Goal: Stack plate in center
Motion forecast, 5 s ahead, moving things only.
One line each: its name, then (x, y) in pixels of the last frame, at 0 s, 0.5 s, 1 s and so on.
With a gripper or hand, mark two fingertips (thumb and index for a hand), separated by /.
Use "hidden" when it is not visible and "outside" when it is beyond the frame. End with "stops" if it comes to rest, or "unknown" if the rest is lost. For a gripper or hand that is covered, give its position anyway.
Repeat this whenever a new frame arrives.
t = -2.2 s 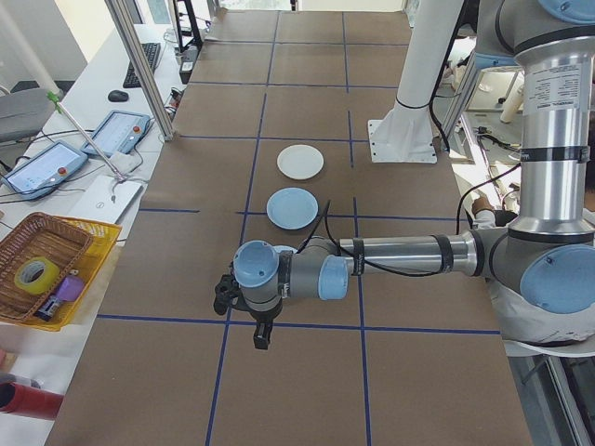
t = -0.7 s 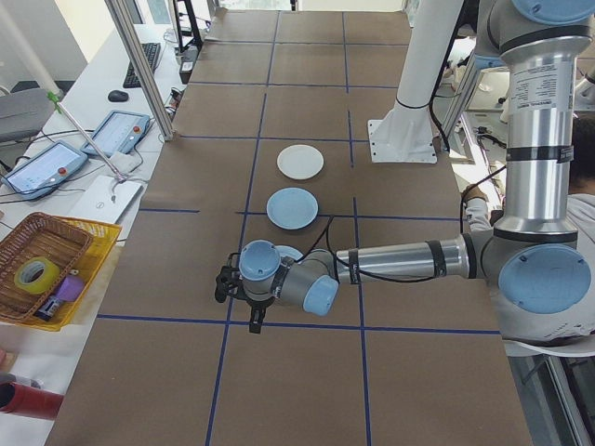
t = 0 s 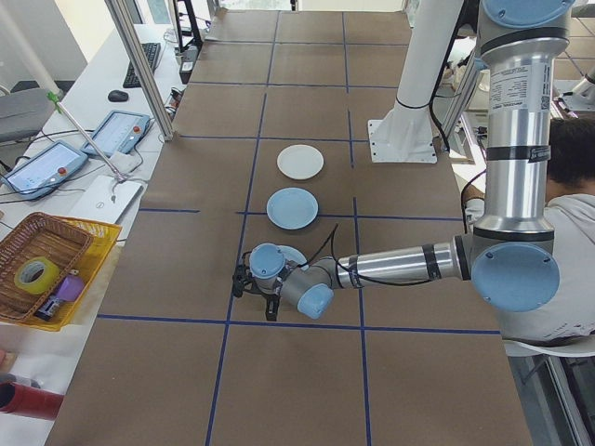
light blue plate: (282, 272) (282, 272) (282, 272) (287, 264) (291, 252) (291, 233) (292, 214) (292, 206) stops
robot gripper: (269, 321)/(274, 321) (271, 316)/(277, 316) (273, 312)/(279, 312) (275, 306)/(281, 306) (277, 296)/(283, 296) (278, 272)/(284, 272) (279, 247)/(285, 247) (280, 231)/(285, 231) (280, 221)/(285, 221) (286, 199)/(291, 199) (292, 177)/(298, 177)

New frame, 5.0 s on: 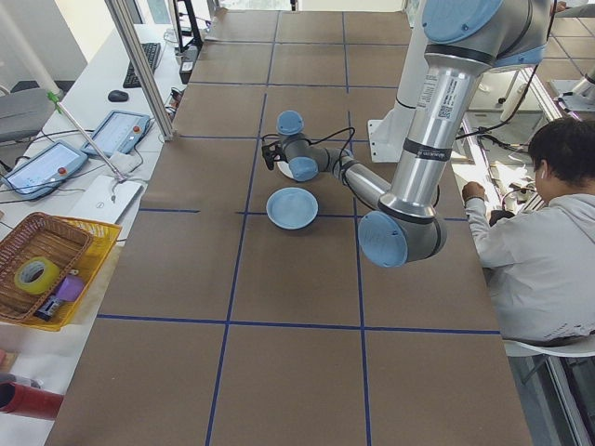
white plate: (300, 162) (300, 162) (300, 162) (298, 163) (295, 166) (291, 168) (292, 180) (295, 199) (295, 204) stops
robot gripper: (292, 177)/(297, 177) (295, 177)/(301, 177) (298, 178)/(304, 178) (296, 182)/(301, 182) (289, 187)/(295, 187) (282, 193)/(288, 193) (282, 207)/(288, 207) (285, 227)/(291, 227) (277, 253)/(283, 254) (265, 282)/(271, 283) (252, 311)/(259, 312)
human hand: (482, 189)/(475, 182) (489, 188)/(486, 180) (496, 188)/(497, 178) (499, 188)/(502, 178) (497, 188)/(501, 178) (496, 188)/(500, 179) outside outside outside outside outside

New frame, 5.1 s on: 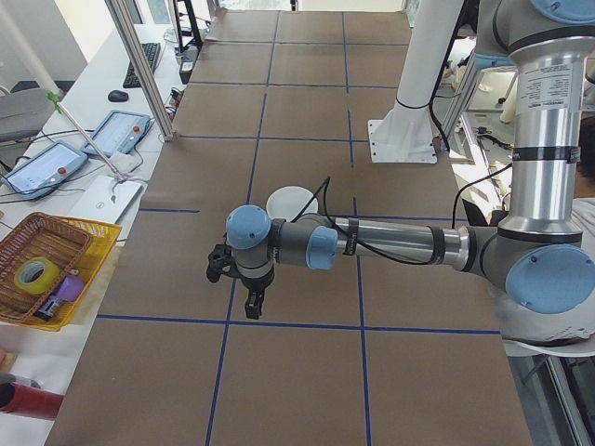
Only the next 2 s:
robot gripper: (249, 318)/(257, 319) (251, 338)/(259, 339) stops

